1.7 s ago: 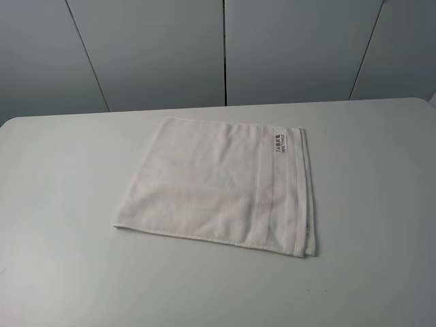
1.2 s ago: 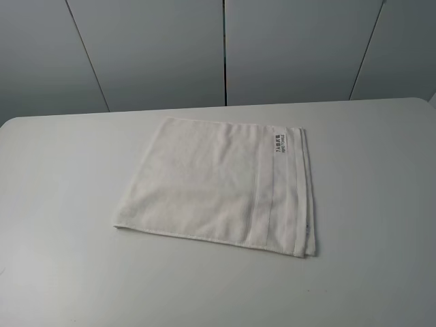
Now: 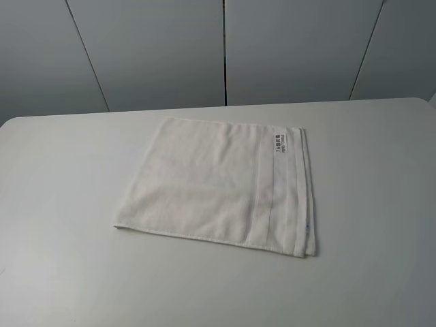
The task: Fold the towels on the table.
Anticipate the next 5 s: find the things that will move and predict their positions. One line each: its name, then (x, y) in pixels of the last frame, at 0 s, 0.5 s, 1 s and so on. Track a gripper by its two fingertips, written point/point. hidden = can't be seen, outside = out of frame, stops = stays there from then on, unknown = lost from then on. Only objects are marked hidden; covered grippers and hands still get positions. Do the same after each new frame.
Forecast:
left gripper: outside outside outside outside (94, 197)/(84, 157) (110, 234)/(114, 193) (117, 240)/(123, 200) (120, 241)/(126, 202) (122, 243)/(129, 203) stops
right gripper: outside outside (386, 172)/(435, 119) (354, 200)/(387, 145) (309, 239)/(316, 182) (299, 244)/(296, 193) (294, 247)/(290, 199) (291, 251)/(288, 205) (290, 254)/(286, 210) (290, 252)/(286, 213) (293, 231)/(291, 224)

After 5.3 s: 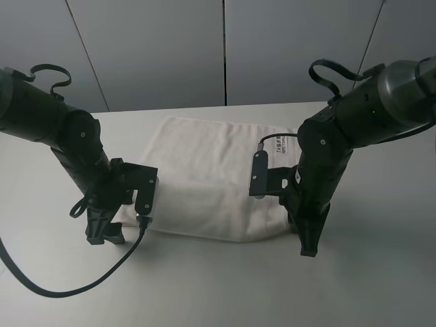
white towel: (221, 181) (222, 181) (221, 183) (222, 190) (223, 197) (231, 193) (235, 185) (228, 175) (227, 172) (230, 182) (230, 182)
left gripper: (123, 243)/(129, 203) (129, 224)/(130, 217) (129, 221)/(131, 216) (128, 220)/(129, 214) (126, 218)/(127, 212) (133, 195)/(134, 189) (134, 169)/(136, 164) (122, 153)/(125, 149) (119, 144)/(125, 139) (121, 141)/(136, 138) (117, 141)/(140, 140)
right gripper: (292, 230)/(291, 224) (292, 230)/(291, 224) (288, 234)/(287, 228) (296, 238)/(296, 231) (305, 242)/(305, 235) (317, 227)/(317, 220) (322, 205)/(323, 199) (313, 181)/(316, 176) (306, 161)/(306, 150) (293, 159)/(291, 130) (290, 165)/(311, 146)

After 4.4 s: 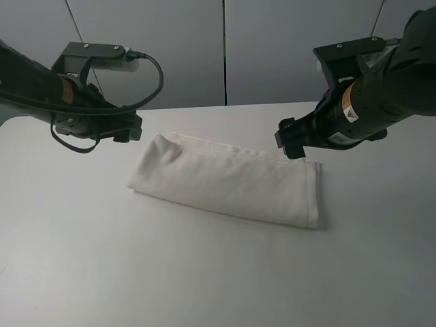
white towel: (230, 182) (230, 182) (230, 182) (230, 182) (230, 182) (230, 182) (230, 182) (229, 181) (228, 179) (211, 168) (191, 155)
left gripper: (123, 142)/(135, 137) (118, 141)/(139, 140) (114, 140)/(143, 142) (113, 146)/(148, 151) (116, 162)/(150, 167) (116, 163)/(150, 168) stops
right gripper: (294, 157)/(285, 125) (291, 163)/(305, 141) (288, 170)/(325, 157) (285, 180)/(340, 175) (284, 186)/(337, 186) (278, 196)/(328, 196) (277, 198)/(326, 200) (281, 196)/(307, 193) (284, 190)/(292, 185) (249, 153)/(257, 152) (205, 110)/(211, 114)

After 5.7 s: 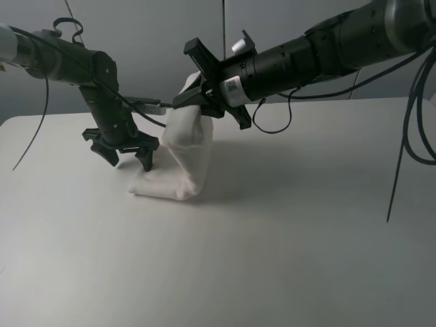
white towel: (180, 155) (177, 155) (174, 155) (173, 157) (176, 173) stops
left gripper: (115, 166)/(149, 171) (111, 161)/(144, 169) (72, 136)/(107, 143) (46, 131)/(82, 139) (37, 119)/(76, 126) (8, 78)/(54, 87) outside outside outside outside outside
right gripper: (172, 103)/(178, 108) (171, 104)/(177, 109) (169, 103)/(177, 109) (158, 88)/(192, 106) (133, 78)/(176, 108) (185, 63)/(227, 75) outside outside outside outside outside

